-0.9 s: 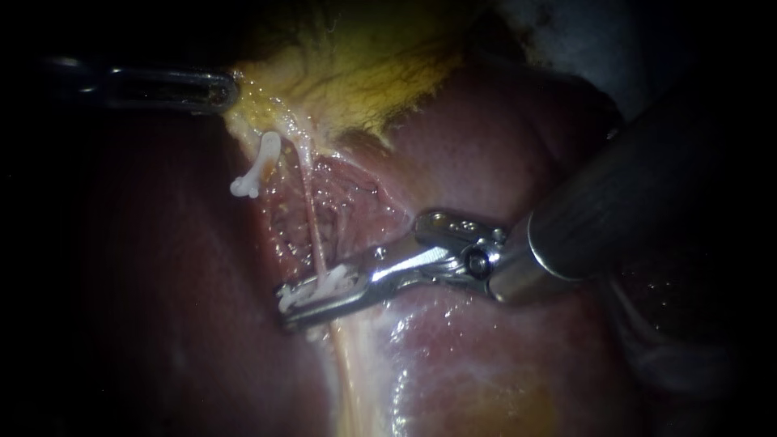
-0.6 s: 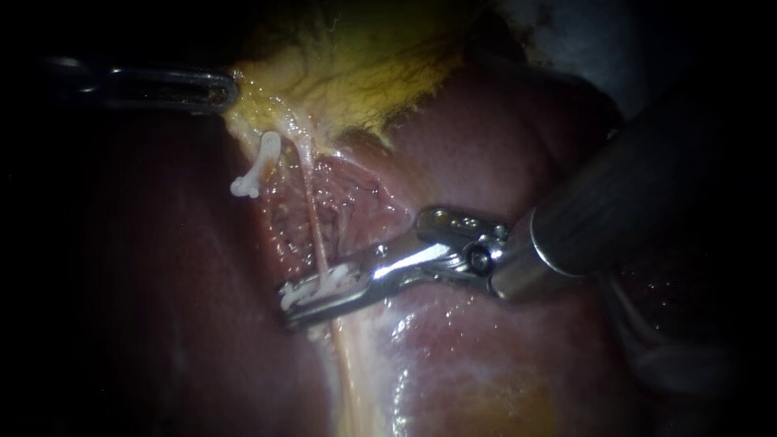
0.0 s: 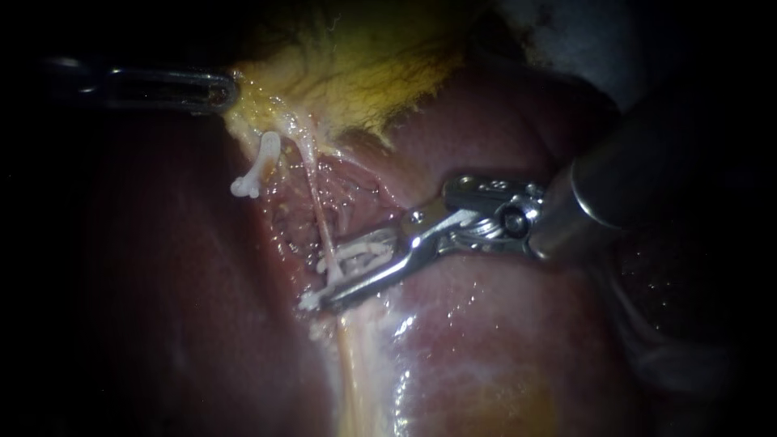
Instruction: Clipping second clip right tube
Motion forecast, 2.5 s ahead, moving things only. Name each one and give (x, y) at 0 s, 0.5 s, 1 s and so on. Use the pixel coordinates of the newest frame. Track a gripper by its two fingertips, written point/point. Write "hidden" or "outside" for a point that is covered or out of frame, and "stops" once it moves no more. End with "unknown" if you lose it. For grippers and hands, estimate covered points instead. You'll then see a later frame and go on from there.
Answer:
white surgical clip: (352, 267) (345, 255) (329, 260) (319, 272) (307, 267) (303, 265)
right gripper: (319, 261)/(319, 306) (311, 243)/(312, 291) (285, 248)/(299, 288) (276, 266)/(289, 305) (263, 269)/(273, 295) (259, 267)/(262, 283)

